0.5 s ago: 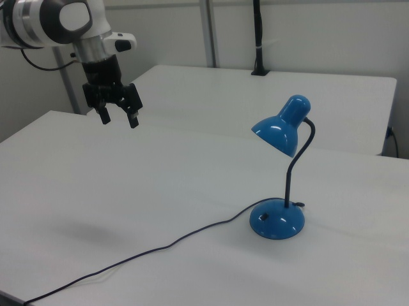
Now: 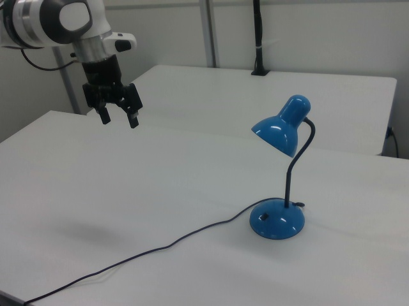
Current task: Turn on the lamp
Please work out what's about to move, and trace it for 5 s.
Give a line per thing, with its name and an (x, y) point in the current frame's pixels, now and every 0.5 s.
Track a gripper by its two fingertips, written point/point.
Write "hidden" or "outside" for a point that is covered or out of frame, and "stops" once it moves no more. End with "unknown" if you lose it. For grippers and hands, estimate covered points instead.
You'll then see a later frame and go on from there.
gripper: (135, 127)/(110, 124) (132, 130)/(114, 127) (125, 131)/(122, 130) (127, 131)/(126, 131) (169, 139)/(168, 139) (205, 149)/(205, 149) (218, 175)/(217, 175) (220, 197)/(220, 197) (239, 205)/(239, 204) (256, 202)/(256, 202) (264, 206)/(264, 206)

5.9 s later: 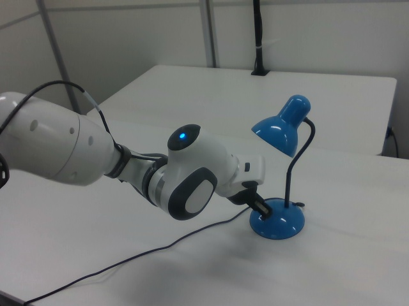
gripper: (270, 215)/(269, 215) (268, 221)/(268, 221) (271, 216)/(270, 216) (266, 212)/(266, 212) (269, 212)/(268, 212) (269, 212)/(269, 212) (242, 203)/(242, 203) (181, 169)/(181, 169) (135, 142)/(135, 142) (121, 131)/(121, 131) (120, 136)/(116, 136)

